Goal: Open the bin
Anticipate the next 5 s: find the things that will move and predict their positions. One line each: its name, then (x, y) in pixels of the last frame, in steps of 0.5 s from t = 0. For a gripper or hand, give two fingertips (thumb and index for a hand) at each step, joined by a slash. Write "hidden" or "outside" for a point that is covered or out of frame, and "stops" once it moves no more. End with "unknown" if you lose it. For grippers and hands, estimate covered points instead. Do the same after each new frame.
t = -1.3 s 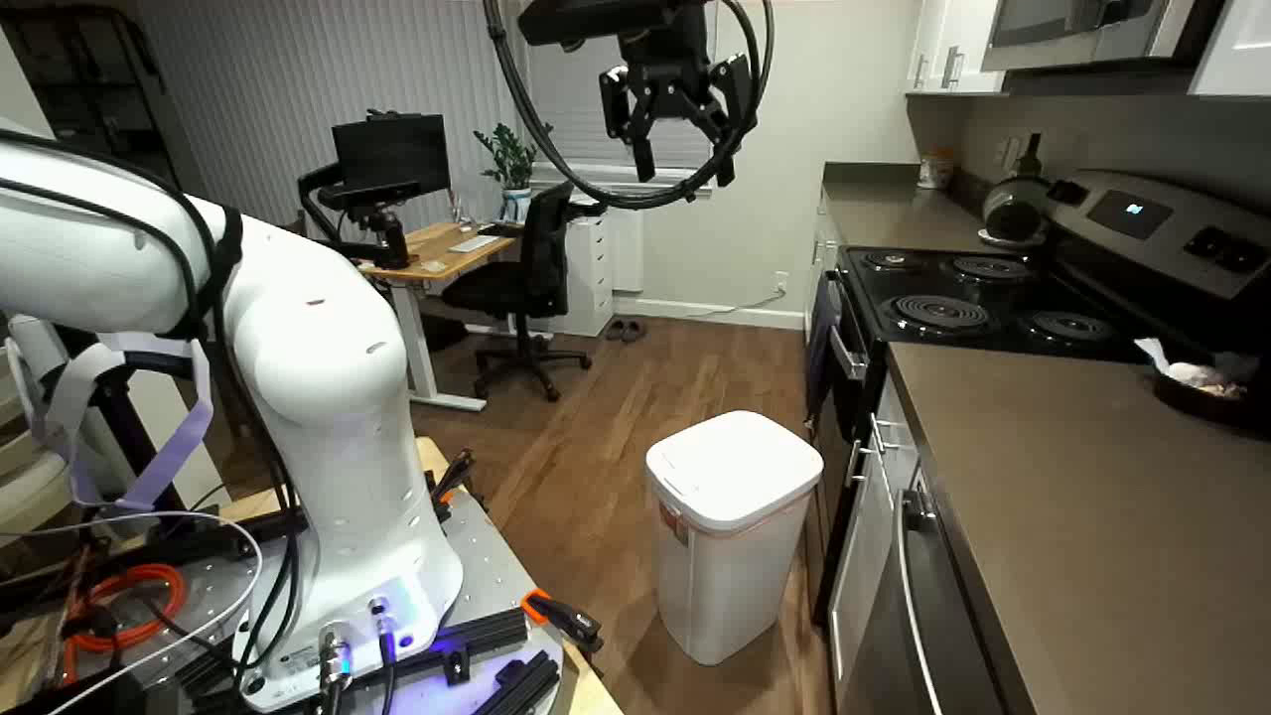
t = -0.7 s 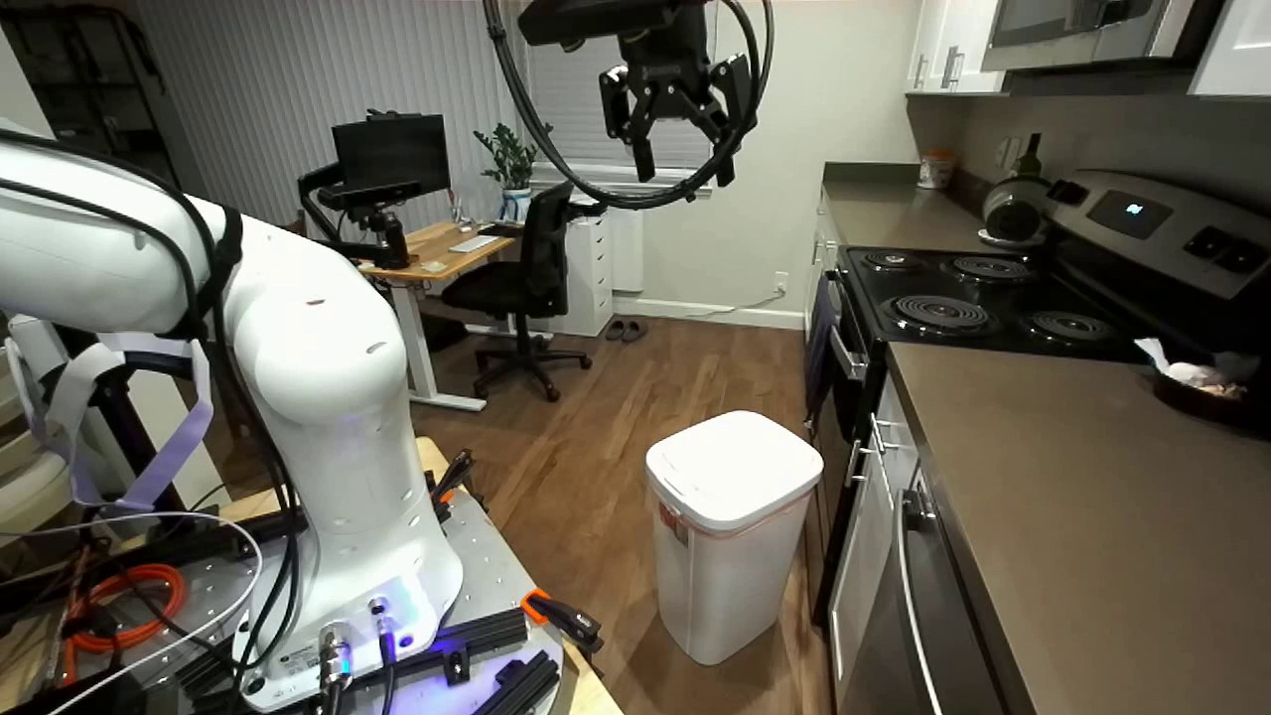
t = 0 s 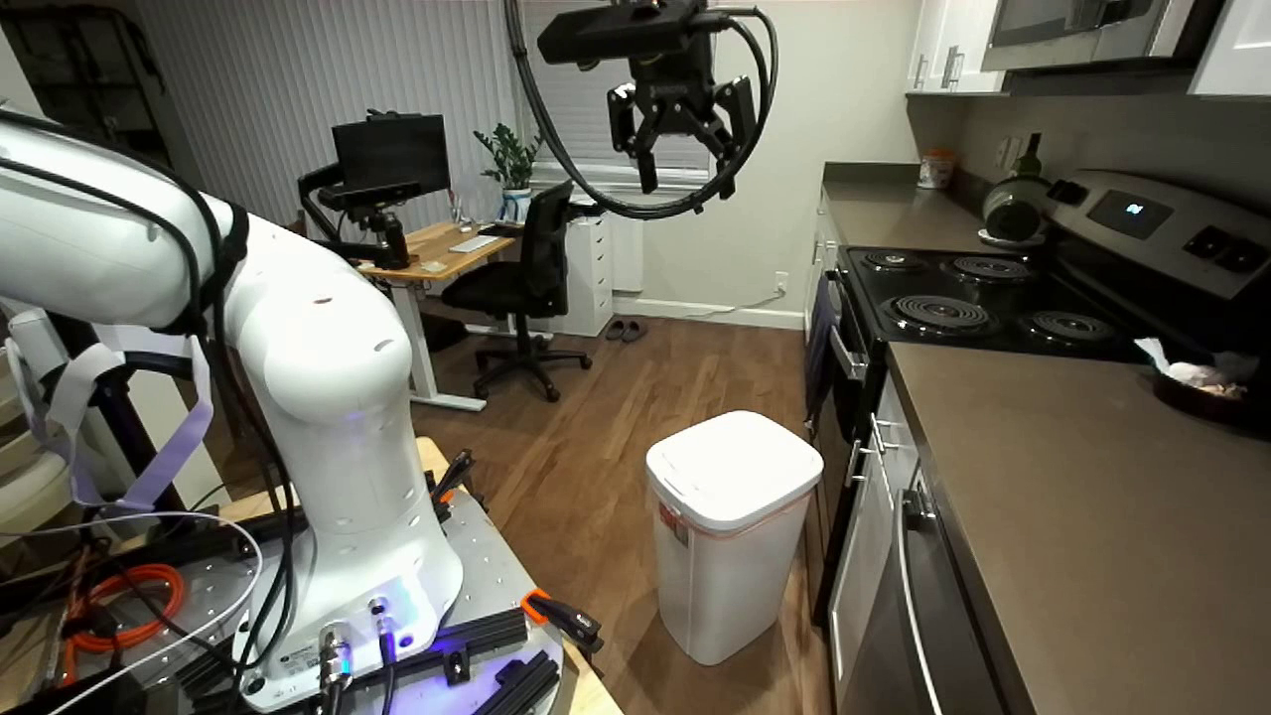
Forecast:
human hand: outside outside outside outside outside outside outside (44, 425)/(64, 433) (42, 429)/(58, 440) (40, 435)/(50, 450) (43, 445)/(42, 464)
gripper: (724, 196)/(654, 192) (710, 223)/(649, 214) (700, 235)/(651, 222) (694, 250)/(656, 236) (705, 286)/(674, 271) (726, 310)/(696, 295) (736, 320)/(707, 305) (744, 342)/(715, 327) (736, 378)/(707, 362) (733, 397)/(704, 380) (731, 407)/(702, 390)

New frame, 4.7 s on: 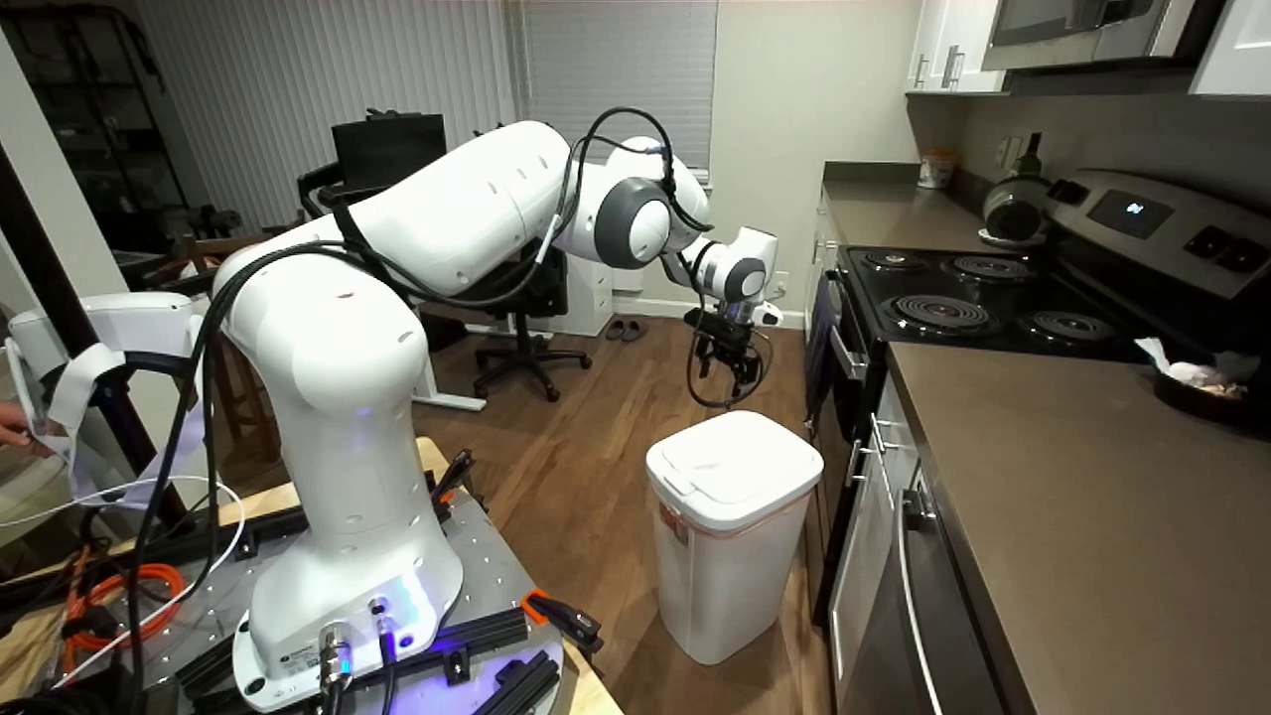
white bin lid: (735, 463) (735, 463) (735, 463) (735, 463) (735, 462) (737, 458) (738, 450) (746, 425) (769, 407) (781, 402) (782, 401)
human hand: (40, 437)/(48, 453) (43, 450)/(39, 470) (32, 461)/(24, 483) (24, 464)/(16, 486) (22, 467)/(14, 489) stops
gripper: (734, 396)/(704, 379) (727, 423)/(698, 405) (703, 458)/(675, 441) (685, 468)/(666, 454) (684, 472)/(669, 458) (678, 478)/(665, 465) (672, 476)/(669, 472) (664, 471)/(662, 469) (650, 461)/(641, 448) (643, 454)/(628, 432) (651, 443)/(636, 420)

